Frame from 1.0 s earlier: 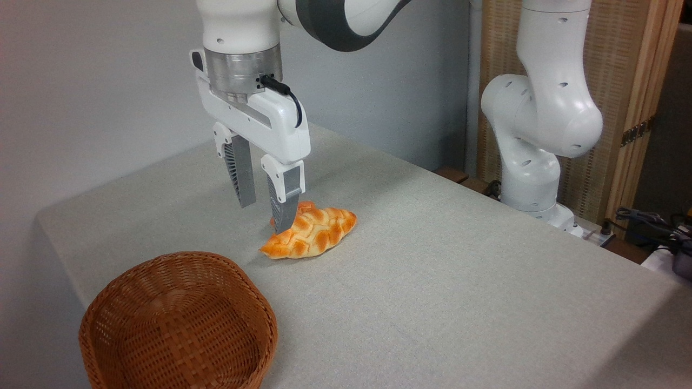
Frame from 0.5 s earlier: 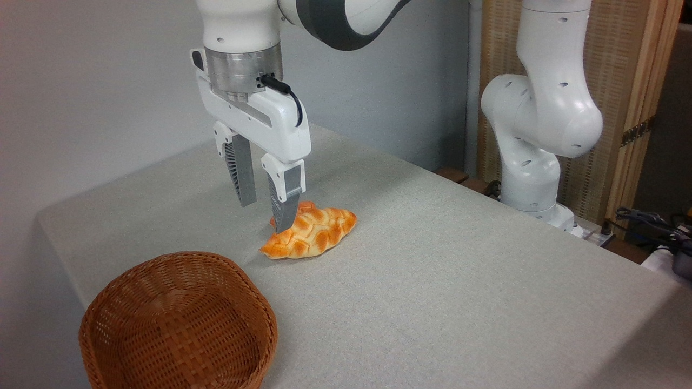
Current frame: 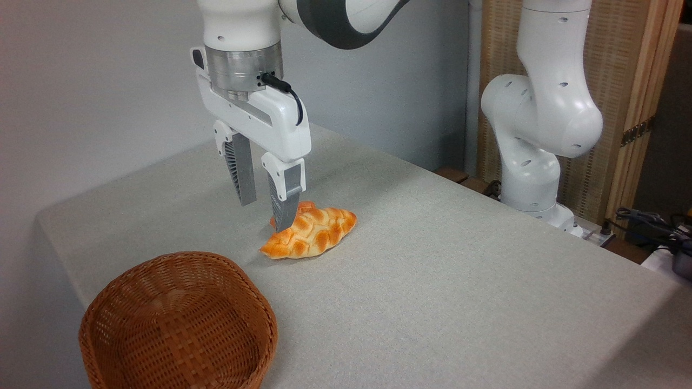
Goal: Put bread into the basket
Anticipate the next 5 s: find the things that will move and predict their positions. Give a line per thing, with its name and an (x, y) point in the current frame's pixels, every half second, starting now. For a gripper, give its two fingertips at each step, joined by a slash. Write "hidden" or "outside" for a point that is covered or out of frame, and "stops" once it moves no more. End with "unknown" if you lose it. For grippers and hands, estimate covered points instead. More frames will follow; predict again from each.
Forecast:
long golden croissant bread: (309, 233) (309, 233) (309, 233) (309, 233) (310, 233) (311, 233) (311, 233) (311, 232) (311, 233) (305, 232) (288, 230)
white two-finger robot gripper: (283, 229)/(248, 204) (283, 229)/(248, 204) (283, 229)/(248, 204) (293, 229)/(262, 203) (311, 236)/(285, 209) (325, 245)/(304, 217) (325, 248)/(307, 220) (322, 245)/(306, 222) (318, 241)/(307, 225) (309, 237)/(301, 224) (293, 232)/(285, 220)

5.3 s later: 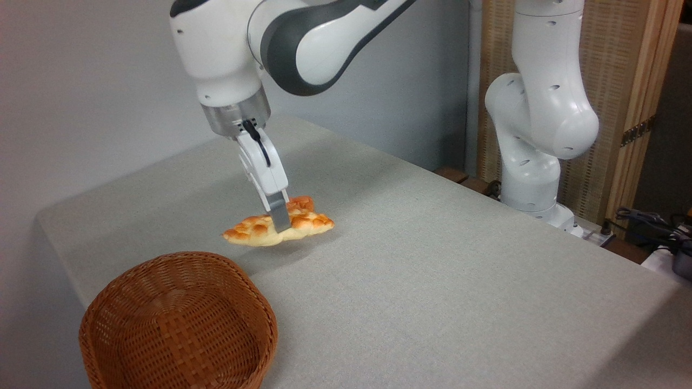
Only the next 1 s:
long golden croissant bread: (278, 228) (237, 270) (197, 312)
white two-finger robot gripper: (283, 229)/(276, 217) (249, 248)/(234, 228) (215, 267)/(192, 238)

